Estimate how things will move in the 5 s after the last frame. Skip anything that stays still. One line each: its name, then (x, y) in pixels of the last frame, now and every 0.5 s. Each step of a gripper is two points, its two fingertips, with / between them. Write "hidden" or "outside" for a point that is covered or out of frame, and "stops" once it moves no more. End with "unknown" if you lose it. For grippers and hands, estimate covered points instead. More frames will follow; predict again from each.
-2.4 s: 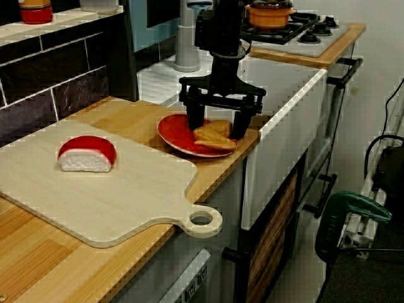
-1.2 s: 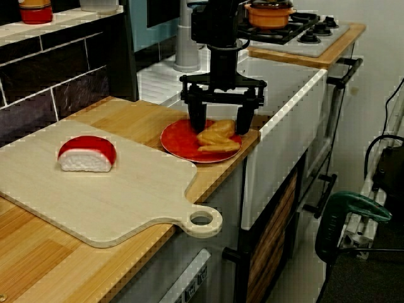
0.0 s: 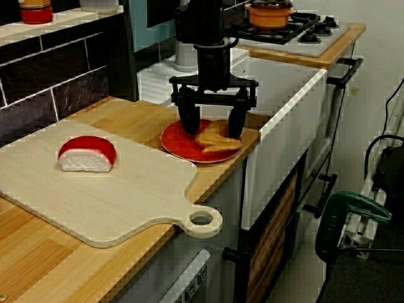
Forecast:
black robot gripper: (192, 134)/(234, 137) (190, 134)/(234, 136) (191, 133)/(235, 134) (194, 131)/(239, 131) (194, 133)/(239, 132) (193, 137)/(239, 135) (191, 138)/(236, 134) (190, 137)/(235, 131) (195, 132)/(240, 127) stops

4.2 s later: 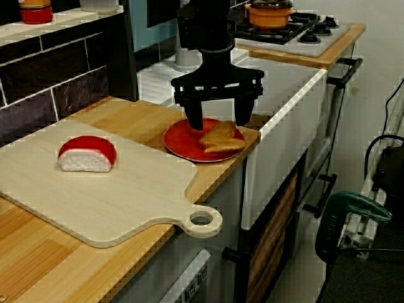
toy chicken wing: (221, 138) (221, 138) (221, 138) (221, 138) (220, 135) (218, 132) (217, 129) (211, 126) (203, 124) (197, 128) (185, 135)
black robot gripper: (198, 129)/(242, 125) (198, 131)/(242, 127) (198, 133)/(242, 130) (198, 134)/(242, 132) (197, 134)/(238, 131) (195, 132)/(233, 129) (193, 131)/(227, 127) (187, 129)/(221, 125) (179, 126)/(213, 122) (172, 129)/(209, 127) (160, 135)/(198, 135)

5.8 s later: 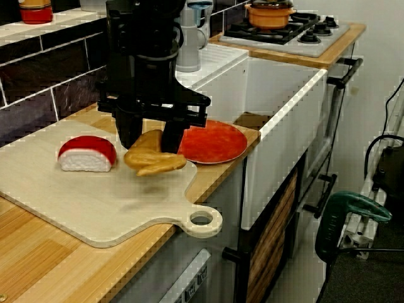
toy chicken wing: (152, 155) (145, 162) (138, 169) (133, 180) (129, 193) stops
black robot gripper: (130, 148)/(168, 155) (125, 155)/(162, 163) (120, 162)/(156, 170) (113, 169)/(153, 177) (104, 176)/(153, 185) (101, 166)/(152, 173) (102, 153)/(150, 160) (108, 133)/(148, 144) (114, 114)/(145, 128) (122, 125)/(158, 135) (131, 131)/(177, 130)

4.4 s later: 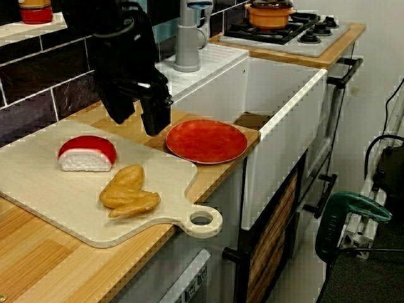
black robot gripper: (121, 122)/(154, 135) (128, 131)/(174, 132) (145, 131)/(189, 121) (153, 131)/(191, 113) (155, 133)/(184, 109) (146, 133)/(170, 107) (135, 134)/(156, 107) (122, 136)/(144, 109) (109, 137)/(131, 112) (97, 139)/(120, 115) (88, 144)/(112, 121)

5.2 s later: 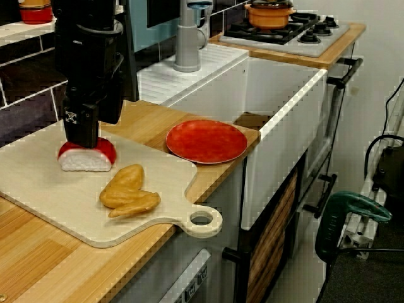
red and white toy sushi: (87, 154) (87, 153) (88, 150) (90, 145) (93, 139) (100, 130) (128, 107) (152, 98) (174, 99) (196, 101) (210, 106)
black robot gripper: (84, 146)/(109, 123) (88, 160)/(111, 137) (91, 167)/(114, 144) (96, 163)/(118, 141) (100, 159)/(121, 139) (109, 151)/(130, 133) (136, 129)/(157, 114) (159, 121)/(181, 107) (181, 122)/(202, 109) (203, 124)/(223, 111) (216, 128)/(236, 117)

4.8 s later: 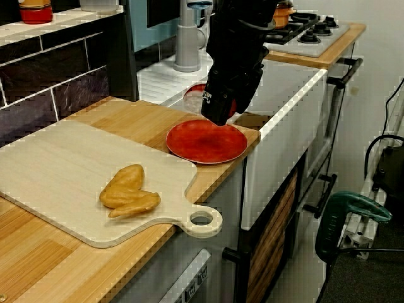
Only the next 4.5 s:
red and white toy sushi: (210, 102) (210, 112) (210, 123) (210, 133) (210, 136) (211, 138) stops
black robot gripper: (216, 124)/(236, 112) (215, 134)/(236, 123) (215, 144)/(236, 134) (213, 153)/(235, 142) (207, 156)/(234, 140) (202, 152)/(230, 134) (198, 143)/(224, 124) (190, 132)/(219, 113) (176, 126)/(210, 113) (163, 122)/(202, 116)

